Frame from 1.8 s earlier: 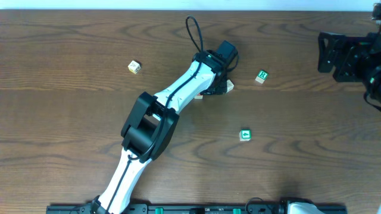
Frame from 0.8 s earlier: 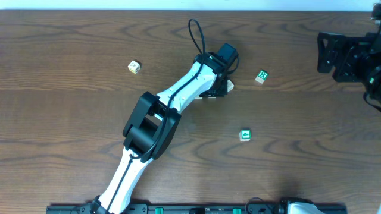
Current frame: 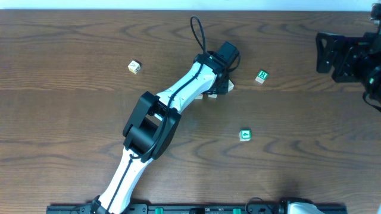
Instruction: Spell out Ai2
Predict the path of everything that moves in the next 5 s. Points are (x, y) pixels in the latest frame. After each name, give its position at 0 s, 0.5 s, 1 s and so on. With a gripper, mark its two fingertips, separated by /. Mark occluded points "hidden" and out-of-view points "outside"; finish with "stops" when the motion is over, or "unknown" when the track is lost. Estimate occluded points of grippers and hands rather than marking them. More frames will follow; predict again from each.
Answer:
white block with blue side: (228, 86) (228, 86) (228, 86) (228, 86) (228, 86) (228, 86) hidden hidden hidden (241, 78) hidden
robot's left gripper: (209, 88)/(220, 89) (209, 86)/(220, 87) (209, 84)/(220, 85) (200, 53)/(213, 54) (79, 18)/(80, 17) (99, 46)/(99, 45) (149, 67)/(149, 67) (153, 70)/(153, 70) (153, 70)/(153, 70) (151, 77)/(152, 77) (137, 77)/(137, 77)
robot's right gripper: (318, 35)/(362, 35) (316, 36)/(359, 35) (316, 36)/(359, 35) (311, 35)/(352, 35) (257, 59)/(257, 59) (227, 83)/(227, 83) (223, 92)/(223, 92) (224, 90)/(224, 90) (232, 86)/(232, 86) (250, 84)/(250, 84) (254, 66)/(254, 66)

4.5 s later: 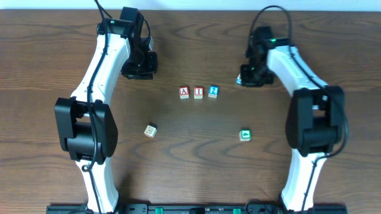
robot's left gripper: (151, 77)/(151, 77) (138, 75)/(138, 75) (157, 88)/(157, 88) (169, 92)/(170, 92) (171, 93)/(171, 92) (176, 92)/(176, 92) (177, 94)/(178, 94) (178, 94)/(178, 94) (178, 93)/(178, 92) stops
robot's right gripper: (248, 85)/(248, 85) (255, 66)/(255, 66) (229, 89)/(229, 89) (223, 96)/(223, 96) (222, 93)/(222, 93) (221, 93)/(221, 93) (221, 91)/(221, 91) (216, 91)/(216, 91) stops

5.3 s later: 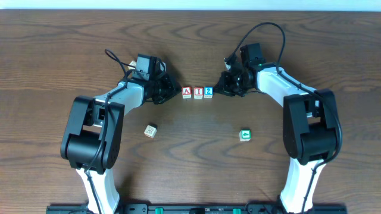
robot's left gripper: (180, 90)/(180, 89) (182, 90)/(182, 89) (182, 91)/(183, 91) (178, 90)/(178, 90) (165, 74)/(166, 74) (134, 99)/(135, 99) (123, 135)/(129, 136) (110, 136)/(141, 138) (99, 133)/(132, 132) (76, 139)/(109, 133) (87, 138)/(117, 132)
robot's right gripper: (214, 90)/(214, 90) (214, 90)/(214, 90) (211, 91)/(211, 91) (212, 90)/(212, 90) (224, 72)/(224, 72) (260, 81)/(260, 81) (269, 140)/(282, 137) (261, 141)/(294, 135) stops

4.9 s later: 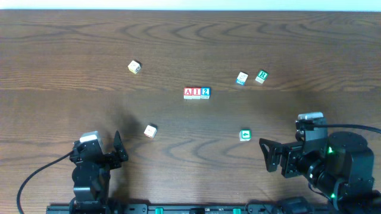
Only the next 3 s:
robot's right gripper: (261, 141)/(294, 135) (261, 141)/(294, 135) (261, 141)/(294, 135) (271, 145)/(308, 138) (269, 144)/(303, 138) (260, 151)/(290, 147) (260, 151)/(290, 147)

